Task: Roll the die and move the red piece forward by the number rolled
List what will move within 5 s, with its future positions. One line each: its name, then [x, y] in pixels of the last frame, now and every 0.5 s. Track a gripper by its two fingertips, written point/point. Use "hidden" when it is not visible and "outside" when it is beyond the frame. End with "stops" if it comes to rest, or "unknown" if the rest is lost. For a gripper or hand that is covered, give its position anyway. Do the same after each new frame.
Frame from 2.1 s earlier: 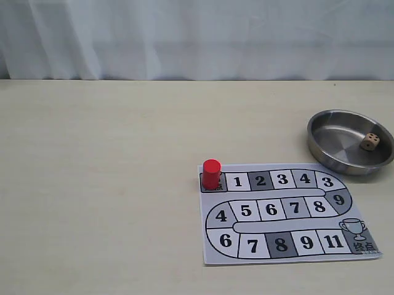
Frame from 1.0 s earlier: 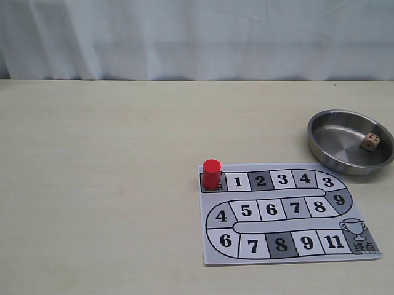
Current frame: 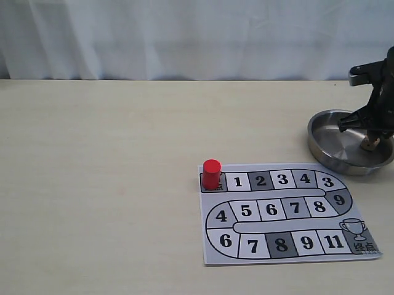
wooden die: [370, 142] [370, 142] [370, 142] hidden hidden hidden hidden hidden hidden hidden [344, 211]
robot's right gripper: [370, 139]/[384, 136] [355, 138]/[386, 135] [350, 142]/[380, 141] [347, 141]/[376, 141] [349, 135]/[378, 136] [340, 126]/[369, 128] [342, 130]/[364, 131] [351, 107]/[375, 106] [300, 185]/[323, 179] [256, 186]/[278, 178] [289, 190]/[329, 177]

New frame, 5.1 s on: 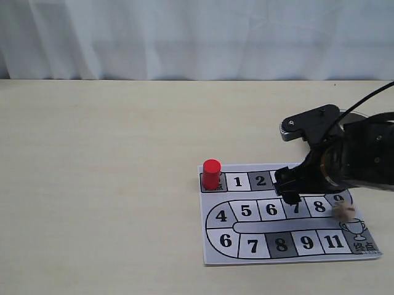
robot's right gripper: [285, 187]/[338, 169] [326, 176]/[388, 157] outside outside outside outside outside outside outside outside [346, 167]/[349, 167]

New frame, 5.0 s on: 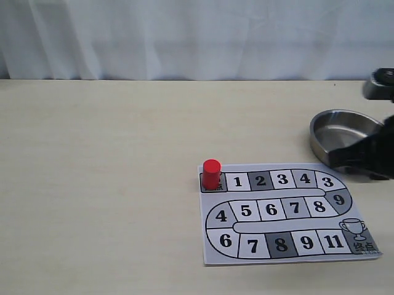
red cylindrical game piece: [211, 174] [211, 174] [211, 174] [211, 174] [209, 165] [220, 156] [240, 168] [250, 173] [266, 162] [282, 160] [289, 171]
robot's right gripper: [346, 167]/[349, 167] [214, 159]/[216, 158] [192, 170]/[220, 158] [189, 174]/[232, 158] [195, 181]/[216, 173] [209, 146]/[230, 139] [231, 173]/[251, 167] [231, 169]/[251, 163] [250, 177]/[270, 173] [271, 147]/[293, 142] [276, 176]/[296, 172]

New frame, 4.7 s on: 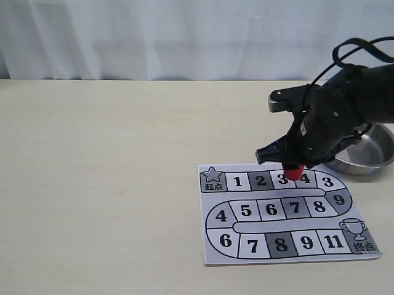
red cylindrical game piece: [295, 165] [290, 173] [304, 173] [309, 172] stops
robot's right gripper: [282, 165]/[304, 161] [277, 168]/[298, 164] [307, 167]/[329, 164] [298, 173]/[319, 171] [288, 153]/[334, 149] [341, 145]/[344, 145] outside outside outside outside outside

